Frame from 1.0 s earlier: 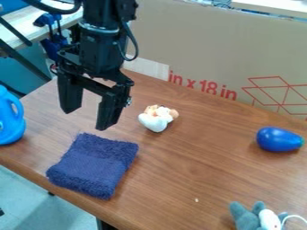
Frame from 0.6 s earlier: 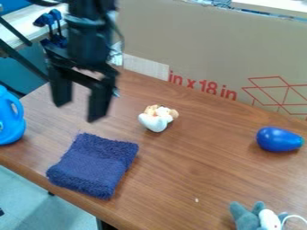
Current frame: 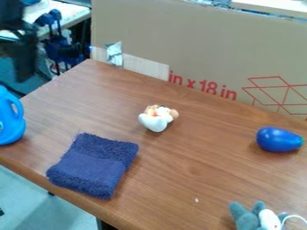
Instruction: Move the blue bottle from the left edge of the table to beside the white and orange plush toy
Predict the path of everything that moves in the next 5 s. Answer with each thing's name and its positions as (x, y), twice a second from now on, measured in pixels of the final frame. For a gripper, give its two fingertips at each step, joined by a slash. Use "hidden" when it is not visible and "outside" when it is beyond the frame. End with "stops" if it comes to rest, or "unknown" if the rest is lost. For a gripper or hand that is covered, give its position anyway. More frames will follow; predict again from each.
blue detergent bottle with white cap: (1, 111) (1, 111) (1, 111) (1, 111) (1, 111) (1, 111) (1, 111) (5, 110) (7, 104) (46, 97) (85, 90)
black robot gripper: (0, 68)/(24, 81) outside outside outside outside outside outside (0, 82)/(0, 81) (0, 74)/(0, 73) (36, 70)/(42, 69) (73, 66)/(84, 64)

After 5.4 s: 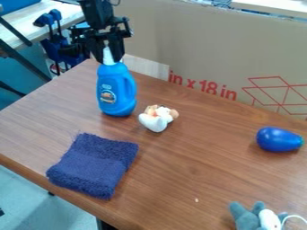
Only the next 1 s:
black robot gripper: (102, 62)/(118, 60) (103, 64)/(125, 61) (103, 65)/(130, 61)

